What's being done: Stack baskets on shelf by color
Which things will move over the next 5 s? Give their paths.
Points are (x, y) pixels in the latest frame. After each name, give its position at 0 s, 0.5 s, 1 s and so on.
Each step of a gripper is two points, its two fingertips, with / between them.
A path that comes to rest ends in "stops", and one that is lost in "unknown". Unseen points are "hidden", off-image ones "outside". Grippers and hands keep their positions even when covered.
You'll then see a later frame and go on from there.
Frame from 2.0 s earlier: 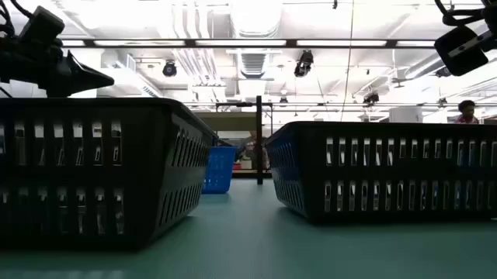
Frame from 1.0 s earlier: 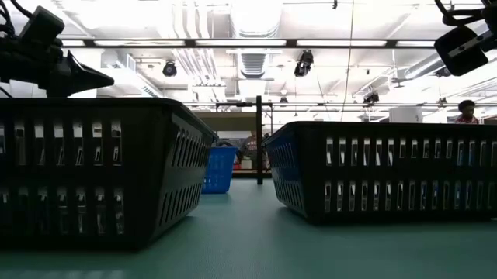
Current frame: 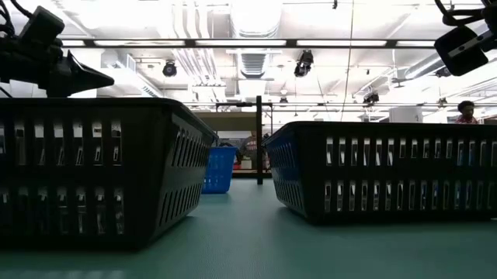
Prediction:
robot's left gripper: (111, 83)/(111, 83) (111, 83)/(111, 83) (111, 83)/(111, 83) (111, 83)/(111, 83) (104, 7)/(104, 7) outside outside outside outside stops
robot's right gripper: outside outside outside (378, 57)/(378, 57) (357, 28)/(357, 28) (332, 29)/(332, 29) (317, 36)/(317, 36) (308, 69)/(308, 69) (299, 82)/(298, 85) (352, 115)/(342, 115) (353, 144)/(347, 143)

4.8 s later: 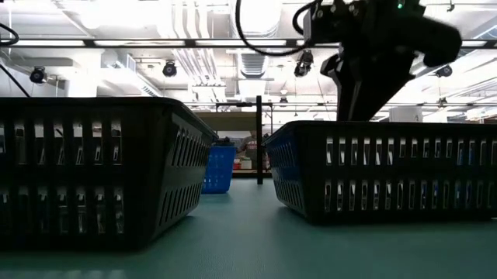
clear plastic bin: hidden hidden (343, 105) (320, 45) (275, 46) (229, 46) (206, 54) (216, 74) (221, 86) (222, 92) (222, 93)
robot's right gripper: (355, 134)/(345, 132) (350, 136)/(350, 136) (356, 78)/(356, 78) outside outside outside (206, 58)/(206, 58) (215, 68)/(215, 68) (216, 71)/(217, 70) (215, 72)/(217, 70) (211, 19)/(212, 21)

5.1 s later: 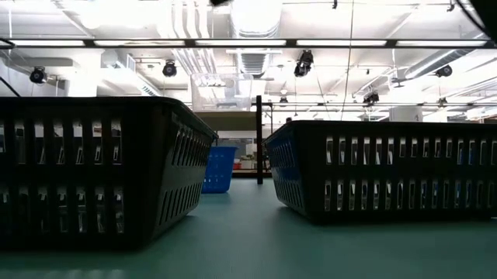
robot's left gripper: outside outside outside outside (211, 69)/(211, 69) (205, 82)/(205, 82) (200, 86)/(200, 86) (219, 56)/(219, 56) outside (171, 67)/(171, 67) (162, 107)/(161, 107)
robot's right gripper: outside/(214, 0) outside outside outside outside outside outside outside outside stops

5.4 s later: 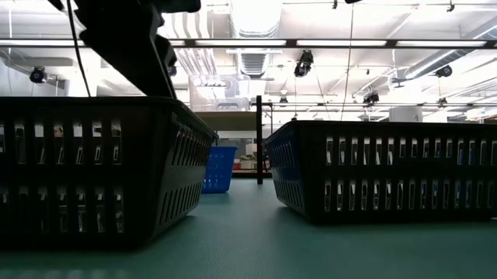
blue plastic basket: (197, 170) (197, 170) (197, 170) (197, 170) (197, 170) (214, 32) (188, 6) (167, 38) (162, 79) (163, 97) (164, 101)
robot's left gripper: (177, 111)/(172, 106) (186, 119)/(178, 114) (201, 111)/(197, 113) (198, 153)/(199, 160) (189, 166)/(188, 166) outside outside (158, 43)/(158, 43) (151, 78)/(151, 78) (156, 101)/(156, 101) (157, 101)/(157, 101)

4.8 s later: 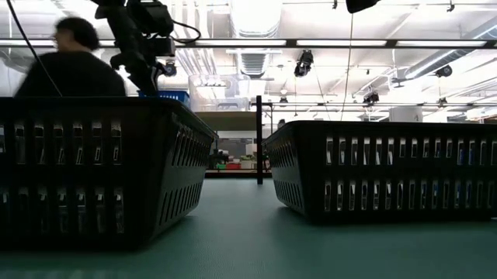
robot's left gripper: (157, 101)/(157, 101) (157, 100)/(157, 100) (160, 97)/(157, 96) (160, 74)/(159, 71) (156, 42)/(155, 34) (145, 15)/outside (61, 74)/(38, 61) (62, 121)/(39, 121) (90, 125)/(88, 127) (72, 142)/(71, 146) (63, 154)/(61, 159)

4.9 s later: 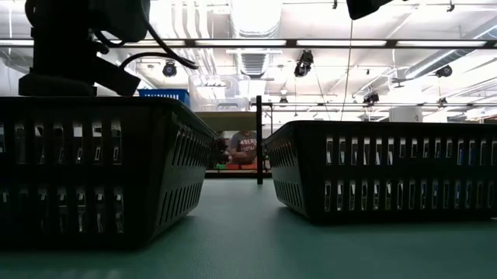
small black basket: hidden hidden hidden (162, 153) (162, 153) (162, 153) (162, 153) (162, 145) (166, 130) (204, 35) (184, 4)
robot's left gripper: (63, 154)/(61, 159) (60, 163)/(58, 168) (79, 167)/(79, 167) (123, 155)/(123, 154) (120, 121)/(104, 116) (108, 124)/(85, 125) (101, 138)/(76, 138) (100, 159)/(88, 160) (118, 124)/(118, 124) outside outside

